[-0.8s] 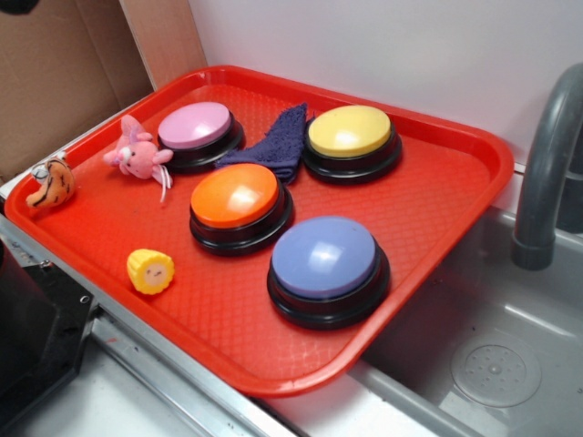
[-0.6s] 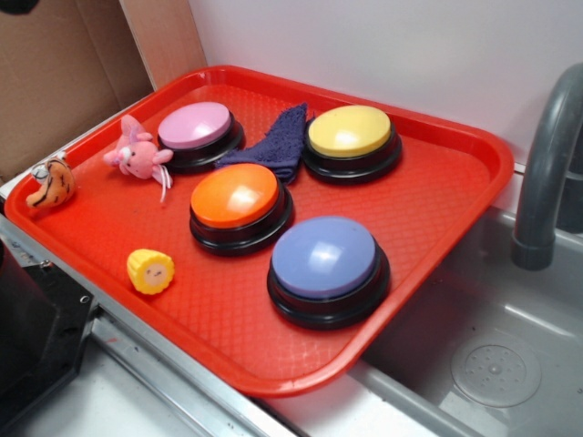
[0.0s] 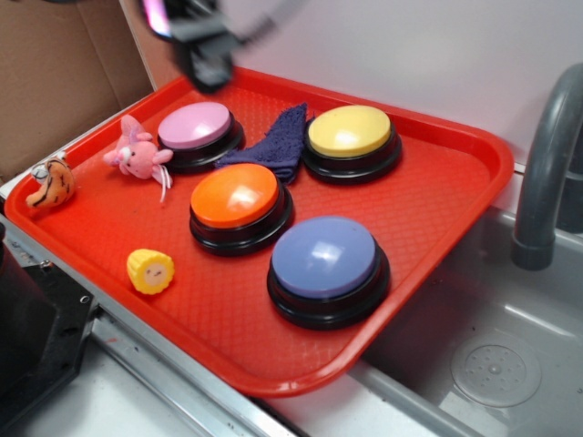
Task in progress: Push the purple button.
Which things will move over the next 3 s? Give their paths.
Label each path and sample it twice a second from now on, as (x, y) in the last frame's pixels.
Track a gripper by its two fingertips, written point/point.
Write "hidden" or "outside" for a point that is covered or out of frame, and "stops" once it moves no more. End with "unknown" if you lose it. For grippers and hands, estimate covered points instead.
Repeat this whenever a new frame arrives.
robot's right gripper: (178, 41)/(209, 82) (282, 210)/(280, 280) (276, 198)/(270, 261) (359, 223)/(358, 282) (322, 152)/(308, 212) (233, 62)/(214, 102) (168, 41)/(158, 73)

